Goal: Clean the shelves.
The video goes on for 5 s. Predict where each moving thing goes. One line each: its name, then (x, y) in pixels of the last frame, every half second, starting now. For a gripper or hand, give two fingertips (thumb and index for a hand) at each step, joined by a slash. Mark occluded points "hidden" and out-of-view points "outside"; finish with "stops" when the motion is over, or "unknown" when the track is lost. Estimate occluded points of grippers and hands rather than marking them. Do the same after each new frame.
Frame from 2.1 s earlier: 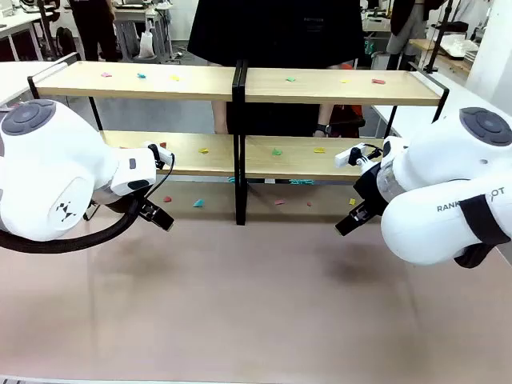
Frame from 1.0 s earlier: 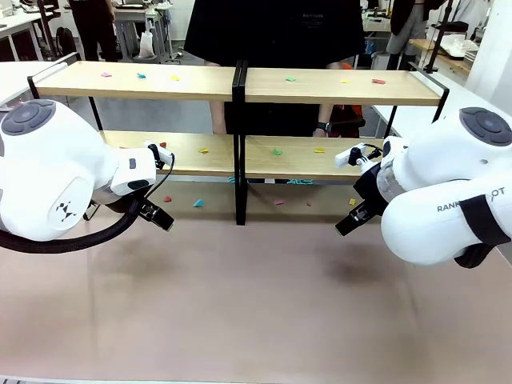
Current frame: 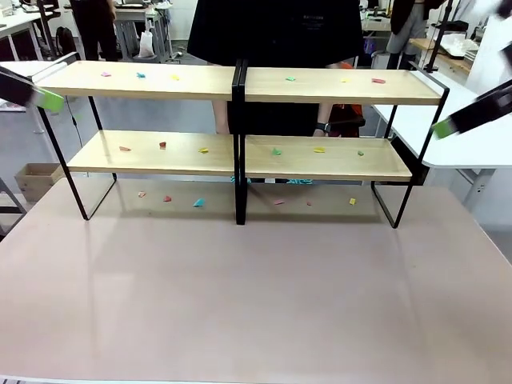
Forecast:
turquoise microfiber duster: (293, 179) (295, 179) (286, 116) (274, 38) (304, 3) (315, 3) (353, 11) (358, 16) (354, 17) stops
left gripper: (59, 109)/(62, 101) (18, 77)/(22, 68) (20, 62)/(23, 52) (19, 54)/(22, 43) stops
right gripper: (437, 136)/(433, 127) (465, 106)/(461, 97) (469, 89)/(466, 79) (474, 77)/(471, 67) (474, 75)/(472, 64) (474, 75)/(472, 65) (474, 75)/(472, 65) (466, 49)/(463, 38) (437, 48)/(405, 3) (410, 58)/(385, 4) (373, 55)/(371, 2)
hand on the right: (308, 154)/(313, 166) (310, 154)/(315, 165) (303, 105)/(302, 118) (295, 44)/(286, 60) (302, 0)/(294, 5) (318, 1)/(308, 2) (318, 4)/(313, 14) (315, 6)/(311, 17) stops

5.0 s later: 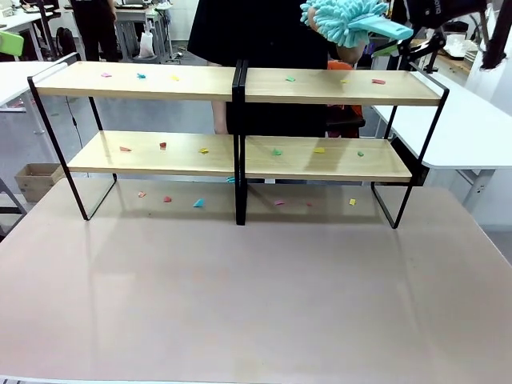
turquoise microfiber duster: (353, 19) (354, 18) (355, 17) (354, 18) (378, 11) (400, 4) (414, 9) (428, 13) (449, 29) (476, 60) (477, 88)
turquoise microfiber duster: (235, 178) (237, 177) (239, 176) (246, 175) hidden hidden hidden hidden (270, 132) (261, 91) (253, 29)
right gripper: (373, 55)/(371, 2) (371, 45)/(367, 7) (370, 37)/(363, 12) (367, 36)/(364, 21) (401, 25)/(395, 11) outside outside outside outside outside outside
hand on the left: (229, 154)/(222, 163) (231, 154)/(225, 163) (234, 153)/(228, 163) (242, 152)/(237, 162) (234, 161)/(229, 172) (236, 156)/(231, 168) (246, 140)/(243, 153) (255, 124)/(255, 138) (257, 97)/(255, 110) (248, 53)/(242, 63) (248, 5)/(242, 16)
hand on the right: (314, 9)/(310, 20) (316, 7)/(312, 19) (317, 11)/(312, 21) (316, 32)/(303, 38) (326, 133)/(327, 144) (316, 153)/(316, 170) (296, 144)/(295, 158) (277, 136)/(274, 145) (285, 139)/(284, 147) (323, 155)/(327, 166) (311, 154)/(314, 166)

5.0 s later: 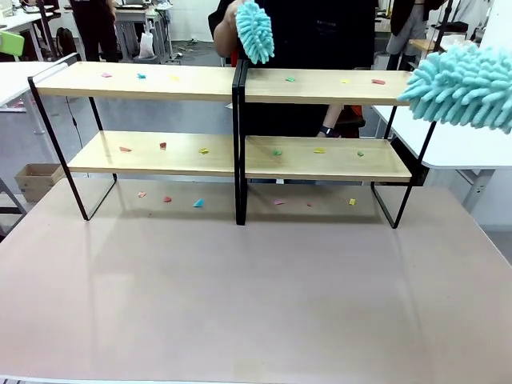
turquoise microfiber duster: (477, 88) (476, 89) (476, 89) (476, 88) (457, 86) (368, 88) (309, 61) (251, 35) (227, 35) (227, 54) (219, 67)
turquoise microfiber duster: (253, 29) (268, 51) (331, 56) (380, 55) (376, 47) (346, 30) hidden hidden hidden (221, 165) (251, 123)
green paper scrap: (290, 79) (290, 79) hidden hidden (374, 144) (363, 146) stops
yellow paper scrap: (344, 81) (344, 81) hidden hidden (387, 158) stops
red paper scrap: (378, 82) (378, 82) (378, 82) hidden hidden (369, 202) stops
right gripper: outside outside outside outside outside outside outside (270, 51)/(256, 48) (269, 63)/(257, 62) (269, 82)/(258, 84) (253, 96)/(243, 98)
hand on the left: (248, 5)/(242, 16) (279, 21)/(275, 29) (317, 30)/(312, 43) (352, 30)/(347, 44) (346, 26)/(341, 38) (299, 50)/(295, 60) (263, 98)/(259, 109) (227, 146)/(222, 159) (214, 156)/(209, 167) (218, 139)/(212, 147) (245, 95)/(239, 104)
hand on the right: (311, 154)/(314, 166) (322, 156)/(326, 167) (325, 154)/(329, 166) (326, 154)/(330, 165) (326, 154)/(330, 165) outside outside (304, 164)/(308, 181) (303, 161)/(307, 176) (300, 156)/(304, 168) (302, 152)/(305, 164)

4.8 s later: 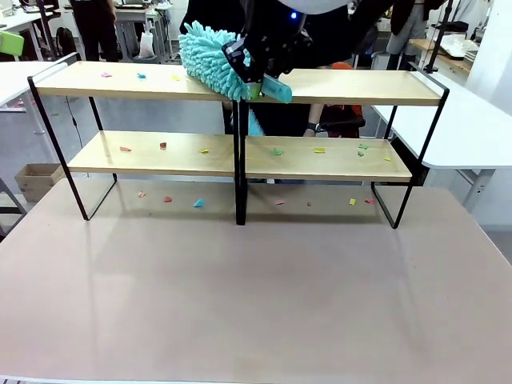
turquoise microfiber duster: (229, 66) (205, 69) (165, 68) (109, 62) (116, 38) (124, 26) hidden hidden (444, 109) (457, 119) (470, 107)
turquoise microfiber duster: (247, 125) (257, 121) (297, 124) (351, 129) (386, 131) (318, 118) (234, 166) hidden hidden hidden hidden
pink paper scrap: (106, 75) (106, 75) (106, 75) hidden (51, 171) (46, 218) stops
blue paper scrap: (141, 76) (141, 76) hidden (50, 130) (66, 225) stops
yellow paper scrap: (175, 78) hidden hidden (54, 90) (74, 226) (81, 228) stops
green paper scrap: (363, 146) (363, 146) (363, 146) hidden (418, 212) stops
yellow paper scrap: (387, 158) (387, 158) (387, 158) hidden (393, 194) stops
green paper scrap: (277, 152) (277, 152) hidden hidden (424, 171) (387, 213) stops
yellow paper scrap: (319, 150) (319, 150) (326, 150) hidden (414, 199) stops
right gripper: (262, 94)/(253, 97) (238, 98)/(229, 99) (198, 96)/(189, 98) (159, 79)/(147, 81) (193, 30)/(180, 27) (216, 16)/(202, 8) outside outside outside outside outside
hand on the left: (239, 100)/(233, 109) (253, 87)/(247, 97) (289, 86)/(284, 96) (326, 93)/(327, 106) (352, 98)/(349, 110) (293, 102)/(288, 111) (231, 130)/(226, 138) (228, 153)/(224, 163) (225, 155)/(220, 166) (235, 127)/(227, 135) (264, 130)/(256, 138)
hand on the right: (298, 152)/(301, 164) (308, 153)/(311, 165) (317, 152)/(320, 164) (320, 151)/(323, 163) (323, 150)/(326, 162) outside (323, 155)/(326, 167) (317, 163)/(320, 176) (313, 165)/(316, 179) (313, 159)/(317, 172) (321, 155)/(324, 168)

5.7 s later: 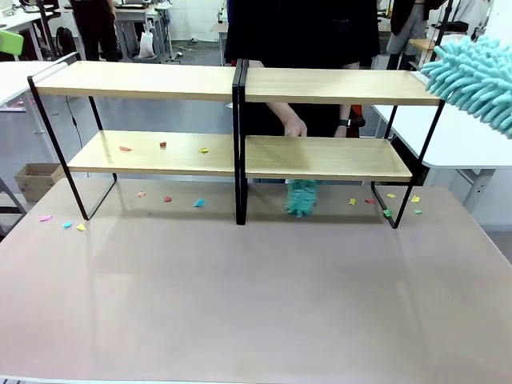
turquoise microfiber duster: (488, 90) (480, 102) (480, 99) (407, 199) (382, 247) (322, 246) (272, 220) (260, 200) (225, 174) (209, 178) (199, 193)
turquoise microfiber duster: (300, 177) (353, 174) (366, 164) (340, 155) (297, 151) (252, 160) hidden hidden hidden (213, 116) (216, 156)
right gripper: outside outside outside outside (510, 295)/(509, 288) (409, 290)/(396, 281) (324, 263)/(314, 256) (302, 245)/(293, 239) (254, 225)/(246, 221) (232, 224)/(224, 223) (225, 238)/(217, 236)
hand on the left: (305, 135)/(297, 143) (336, 131)/(329, 142) (346, 128)/(337, 136) (326, 126)/(316, 135) (279, 129)/(272, 138) (233, 141)/(227, 151) (226, 157)/(220, 167) (223, 147)/(217, 156) (216, 126)/(208, 133) (212, 76)/(202, 83) (224, 117)/(214, 124)
hand on the right: (331, 150)/(334, 162) (333, 150)/(336, 162) (333, 150)/(336, 162) (331, 150)/(335, 162) (329, 151)/(332, 163) (323, 155)/(326, 167) (322, 159)/(325, 171) (323, 161)/(326, 173) outside outside outside

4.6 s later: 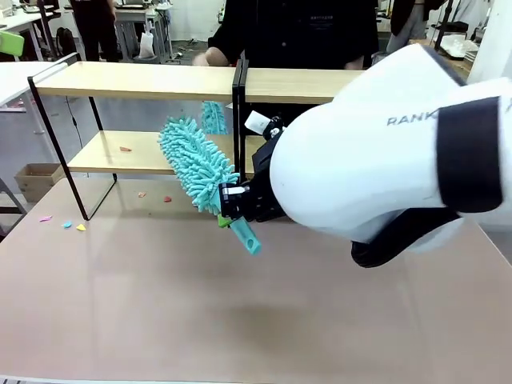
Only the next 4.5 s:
turquoise microfiber duster: (206, 178) (198, 197) (207, 186) (217, 176) (217, 166) (203, 156) (205, 156) (209, 156) (211, 155) (186, 155)
turquoise microfiber duster: (213, 116) (217, 166) (182, 165) (147, 164) (126, 163) hidden hidden hidden hidden hidden
orange paper scrap: (142, 194) (142, 194) hidden hidden hidden (109, 194) stops
red paper scrap: (167, 199) hidden hidden hidden hidden (95, 191) stops
right gripper: (228, 224)/(220, 223) (224, 242)/(216, 239) (232, 229)/(224, 228) (240, 217)/(233, 216) (237, 207)/(230, 207) (219, 200)/(210, 201) (215, 200)/(207, 200) (216, 196)/(208, 196) (219, 196)/(211, 196) (191, 196)/(182, 196)
hand on the left: (211, 66)/(201, 74) (227, 130)/(218, 136) (204, 130)/(192, 135) (182, 129)/(167, 134) (168, 129)/(152, 134) outside outside outside outside outside

